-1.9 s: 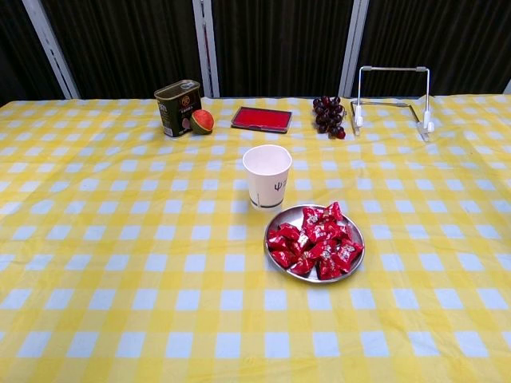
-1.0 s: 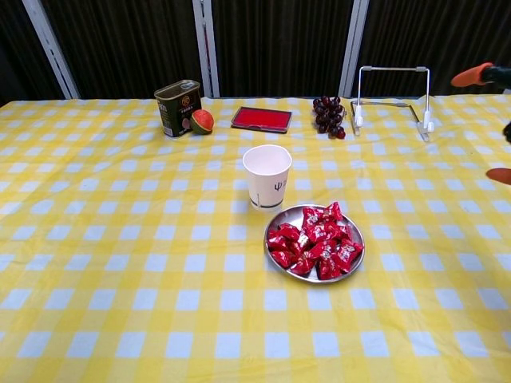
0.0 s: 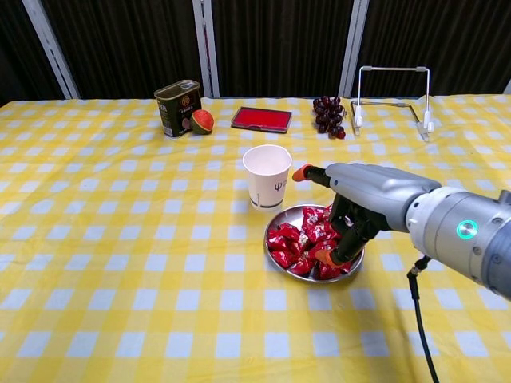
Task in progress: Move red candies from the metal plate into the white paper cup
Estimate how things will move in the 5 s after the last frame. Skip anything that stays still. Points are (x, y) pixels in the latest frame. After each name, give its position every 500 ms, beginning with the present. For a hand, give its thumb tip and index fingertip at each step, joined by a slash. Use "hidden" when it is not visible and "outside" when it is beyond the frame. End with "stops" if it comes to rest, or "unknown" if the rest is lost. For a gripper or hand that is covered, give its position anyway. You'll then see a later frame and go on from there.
metal plate: (315, 243) (315, 243) (315, 243) (315, 244) (316, 245) (319, 253) stops
red wrapped candy: (316, 232) (316, 232) (316, 232) (316, 231) (313, 231) (308, 235) (302, 226) (286, 188) (265, 162) (245, 195) (241, 229)
red wrapped candy: (311, 217) (311, 217) (311, 217) (316, 214) (323, 216) (321, 217) (301, 207) stops
red wrapped candy: (331, 213) (331, 213) (331, 213) (331, 213) (332, 215) (329, 219) (323, 212) (311, 172) (289, 145) (271, 139) (266, 137)
red wrapped candy: (323, 250) (321, 250) (319, 251) (321, 251) (323, 245) (324, 235) (321, 227) (310, 186) (288, 158) (270, 151) (265, 148)
robot hand: (316, 255)/(294, 178) (307, 268)/(290, 200) (310, 263)/(295, 202) (315, 265)/(304, 208) (320, 256)/(311, 222) (317, 246)/(311, 226) (314, 235)/(309, 215) (300, 195)/(299, 180) (279, 168)/(279, 153) (262, 161)/(262, 147) (256, 158)/(258, 148)

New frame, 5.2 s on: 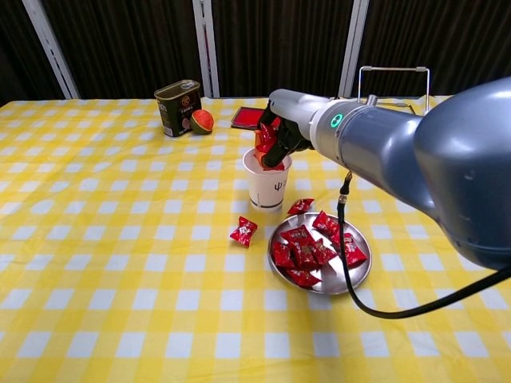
red wrapped candy: (267, 134) (266, 145) (265, 147) (260, 153) (259, 172) (259, 172) (259, 172) (259, 172) (259, 172) hidden (259, 172)
red wrapped candy: (267, 145) (269, 158) (270, 162) (269, 168) hidden hidden hidden hidden hidden hidden hidden
robot hand: (257, 154)/(259, 146) (258, 152)/(256, 148) (257, 156)/(252, 145) (251, 158)/(246, 130) (246, 159)/(240, 125) (259, 182)/(245, 142) (273, 243)/(250, 196) (258, 257)/(239, 214) (241, 253)/(230, 218) (244, 245)/(238, 219) (244, 236)/(243, 228)

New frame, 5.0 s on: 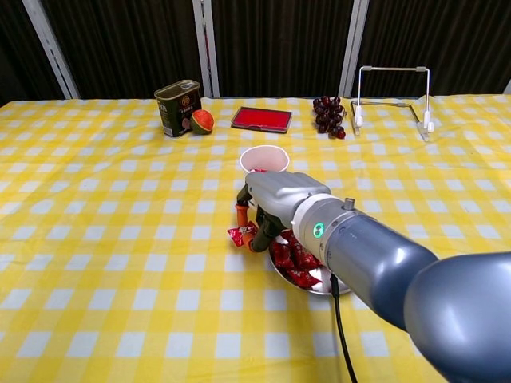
red wrapped candy: (243, 234) (242, 207) (255, 151) (265, 160) (267, 170) (267, 169) (267, 169) (267, 169) (267, 169) (266, 169) (263, 170)
robot hand: (244, 236)/(243, 228) (243, 210)/(242, 202) (257, 153)/(256, 144) (268, 157)/(264, 146) (291, 159)/(282, 138) (327, 163)/(316, 135) (335, 181)/(324, 154) (317, 190)/(306, 150) (297, 188)/(283, 128) (278, 189)/(267, 141) (271, 187)/(262, 146)

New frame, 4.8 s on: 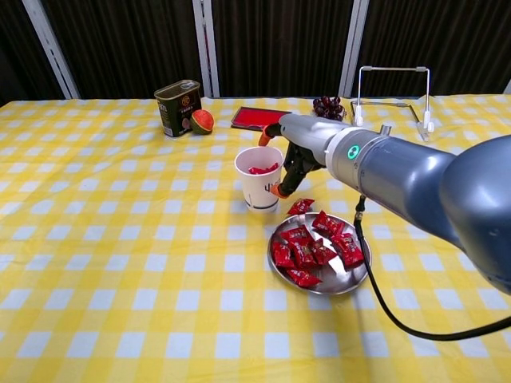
white paper cup: (259, 179) (260, 177) (269, 161) (298, 146) (314, 154) (326, 160) (331, 160) stops
red wrapped candy: (263, 170) (263, 171) (272, 155) (300, 142) (317, 149) (328, 154) (332, 153) (332, 153) hidden hidden hidden
red wrapped candy: (255, 173) (257, 174) (266, 158) (294, 145) (311, 151) (319, 156) hidden hidden hidden hidden hidden
robot hand: (271, 188)/(261, 146) (271, 183)/(265, 147) (280, 167)/(276, 131) (307, 153)/(304, 119) (323, 159)/(321, 126) (336, 163)/(332, 122) (340, 155)/(334, 100) (317, 172)/(308, 142) (296, 203)/(288, 179) (294, 215)/(288, 194) (293, 212)/(291, 193)

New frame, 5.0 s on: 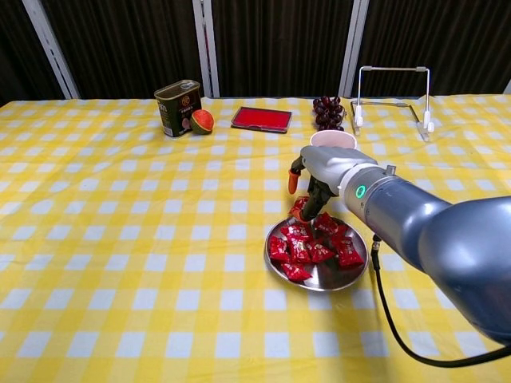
metal plate: (317, 252) (307, 253) (307, 252) (305, 251) (303, 250) stops
red wrapped candy: (301, 205) (303, 203) (304, 201) (305, 199) (309, 199) (311, 196) (317, 175) (325, 137) (323, 126) (323, 140) (323, 140)
robot hand: (293, 212)/(291, 193) (295, 213)/(288, 192) (296, 210)/(292, 190) (298, 208)/(298, 193) (302, 207)/(304, 202) (304, 203)/(307, 199) (309, 182)/(313, 177) (318, 144)/(321, 139) (316, 130)/(320, 124) (320, 128)/(315, 124) (321, 126)/(312, 116)

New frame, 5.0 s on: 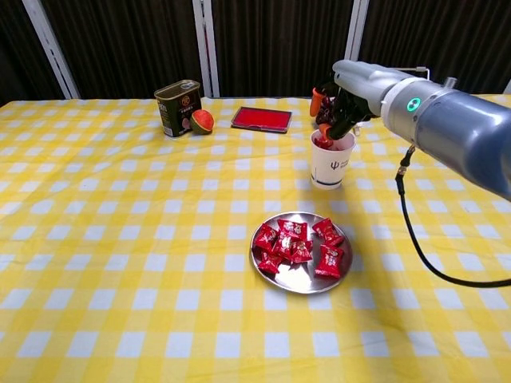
red wrapped candy: (293, 229) (293, 229) (293, 229) (288, 230) (281, 233) (291, 231) (297, 217) (302, 165) (323, 128) (331, 121) (326, 144)
robot hand: (321, 126)/(312, 116) (343, 223)/(319, 178) (334, 274)/(309, 225) (321, 273)/(299, 225) (307, 271)/(290, 227) (307, 254)/(302, 233) (309, 229)/(311, 223) (314, 177)/(316, 172) (334, 141)/(336, 136) (340, 132)/(343, 128) (347, 132)/(341, 132)

